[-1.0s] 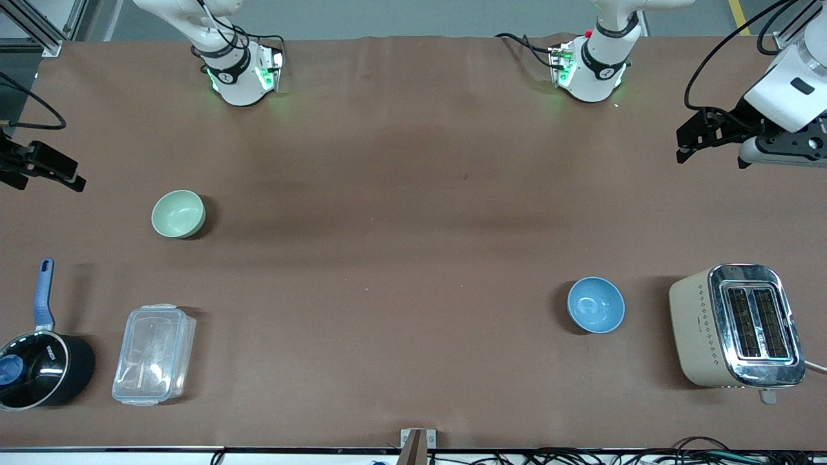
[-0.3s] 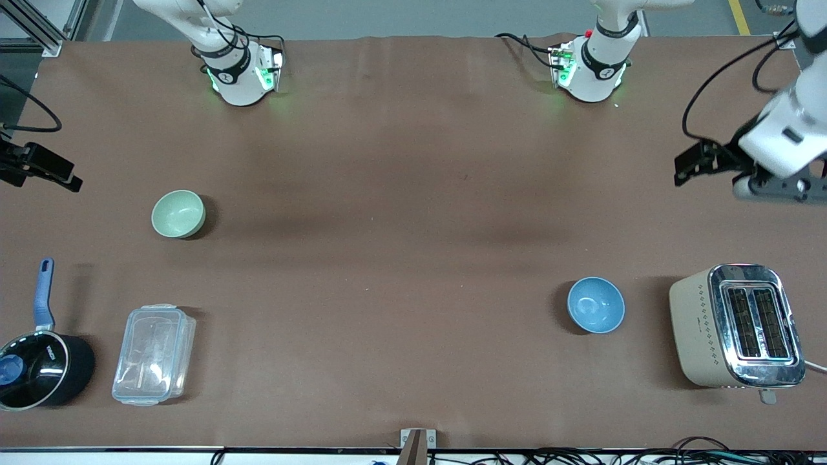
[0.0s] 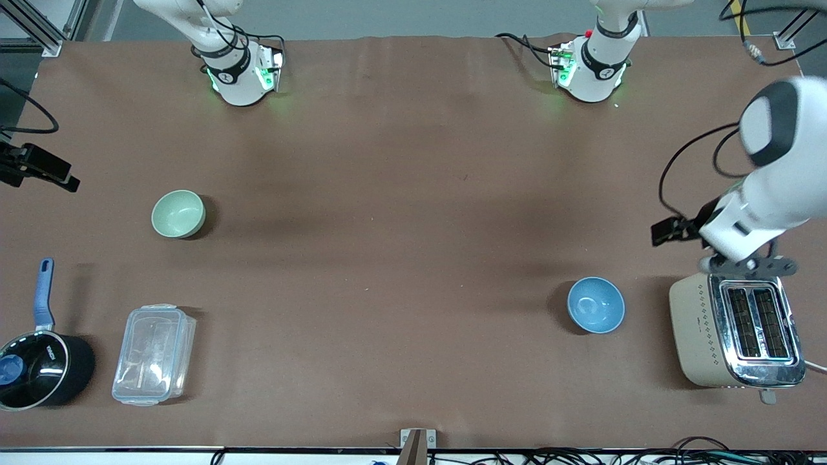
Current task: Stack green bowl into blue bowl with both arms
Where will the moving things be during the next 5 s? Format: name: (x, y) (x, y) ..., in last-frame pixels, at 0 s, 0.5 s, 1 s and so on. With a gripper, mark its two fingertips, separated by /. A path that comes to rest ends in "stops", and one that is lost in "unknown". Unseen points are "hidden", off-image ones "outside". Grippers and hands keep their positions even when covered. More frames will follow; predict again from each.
green bowl: (178, 214) (178, 214) (178, 214) (178, 214) (178, 214) (180, 216) (197, 209) (215, 201) (249, 199) (313, 212) (365, 223)
blue bowl: (596, 305) (596, 305) (591, 303) (545, 287) (499, 270) (430, 240) (416, 237) (403, 234) stops
robot's left gripper: (655, 242)/(701, 244) (616, 284)/(654, 286) (606, 297)/(629, 297) (610, 298)/(612, 298) (526, 270)/(528, 269) (439, 228)/(441, 227) (415, 223)/(417, 222) (428, 250)/(451, 243) (541, 274)/(587, 263) (636, 233)/(691, 231) (677, 176)/(732, 178)
robot's right gripper: (23, 182)/(75, 187) (28, 183)/(69, 189) (87, 192)/(120, 199) (130, 214)/(157, 221) (142, 220)/(167, 226) (159, 211)/(164, 212) (165, 205)/(166, 205) (180, 195)/(181, 195) (235, 194)/(236, 194) (296, 203)/(297, 204) (352, 211)/(353, 212)

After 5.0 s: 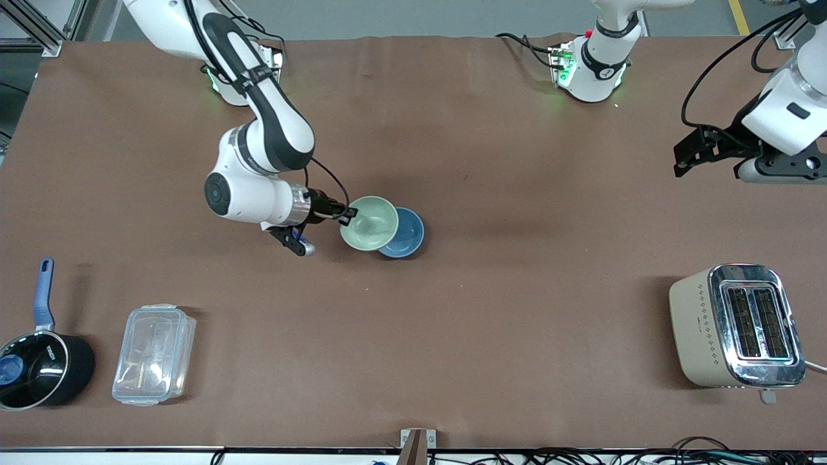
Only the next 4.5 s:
green bowl: (368, 223) (387, 228) (393, 231) stops
robot's right gripper: (354, 212)/(355, 212) (375, 217)/(376, 218) (380, 216)/(381, 217) (378, 211)/(388, 218) (373, 206)/(388, 216) (281, 186)/(307, 198) (182, 190)/(213, 200) (73, 206)/(111, 211) outside/(47, 215) (4, 195)/(57, 197)

